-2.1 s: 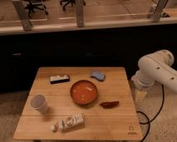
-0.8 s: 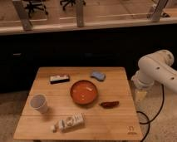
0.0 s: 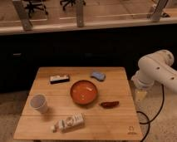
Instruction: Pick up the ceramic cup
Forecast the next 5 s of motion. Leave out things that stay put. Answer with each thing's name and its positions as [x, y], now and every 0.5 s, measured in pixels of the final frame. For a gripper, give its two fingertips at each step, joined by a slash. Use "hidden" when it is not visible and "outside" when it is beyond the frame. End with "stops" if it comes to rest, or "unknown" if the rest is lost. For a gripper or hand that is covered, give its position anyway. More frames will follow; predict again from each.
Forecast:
robot's right gripper: [136, 102]/[131, 82] [129, 100]/[122, 80] [123, 98]/[115, 78] [115, 95]/[105, 76] [105, 94]/[93, 76] [96, 93]/[82, 77] [87, 92]/[71, 78] [79, 91]/[62, 78] [73, 88]/[54, 77] [67, 87]/[47, 76] [61, 86]/[40, 77]

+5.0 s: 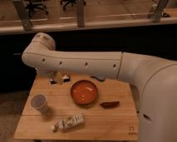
robot's right gripper: [61, 86]/[40, 77] [57, 86]/[36, 79] [56, 87]/[36, 80] [56, 88]/[36, 82] [57, 90]/[37, 85] [57, 92]/[37, 88] [57, 94]/[36, 92] [58, 97]/[38, 96] [59, 98]/[39, 97] [58, 98]/[38, 98] [59, 99]/[39, 98]

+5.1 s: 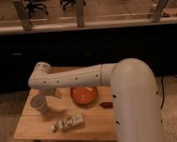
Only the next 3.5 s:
white cup: [40, 104] [40, 104] [40, 104] [40, 104] [43, 103] [46, 102] [48, 100] [48, 99]
robot's right gripper: [59, 99]/[39, 98] [61, 100]/[41, 99] [61, 102]/[41, 100] [61, 103]/[41, 102] [54, 104]/[46, 103] [52, 101]/[50, 101] [52, 99]/[51, 99] [53, 97]/[52, 97]

